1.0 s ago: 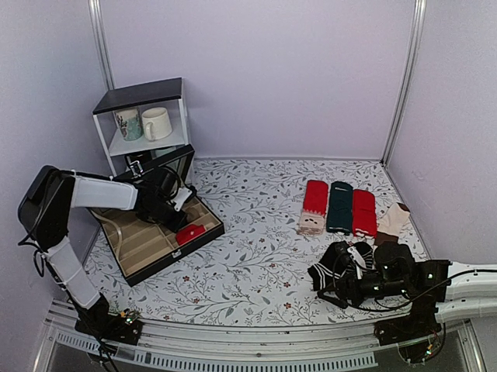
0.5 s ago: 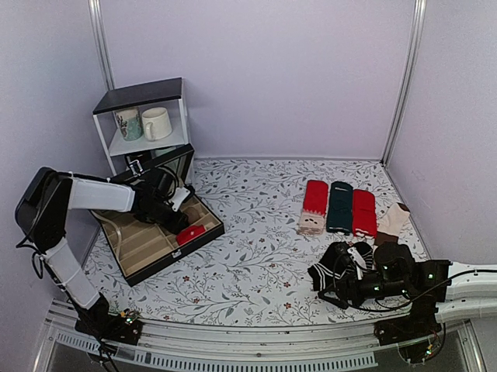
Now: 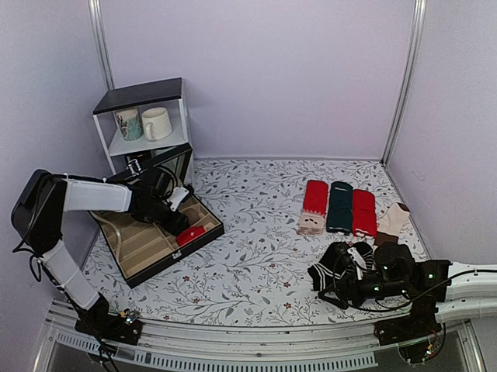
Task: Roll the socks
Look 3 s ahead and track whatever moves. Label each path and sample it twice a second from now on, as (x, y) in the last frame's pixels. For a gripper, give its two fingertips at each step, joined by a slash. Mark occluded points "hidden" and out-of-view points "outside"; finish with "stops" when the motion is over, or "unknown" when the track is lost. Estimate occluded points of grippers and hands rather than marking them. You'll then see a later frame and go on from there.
robot's left gripper: (173, 217)/(187, 227) (173, 213)/(187, 224) (178, 217)/(183, 221) (174, 223)/(177, 225) (166, 213)/(177, 223) (160, 186)/(181, 201) (138, 174)/(162, 185)
robot's right gripper: (319, 295)/(330, 288) (319, 295)/(330, 288) (318, 295)/(329, 288) (318, 296)/(329, 289) (316, 291)/(328, 284) (312, 263)/(332, 255) (307, 248)/(332, 244)

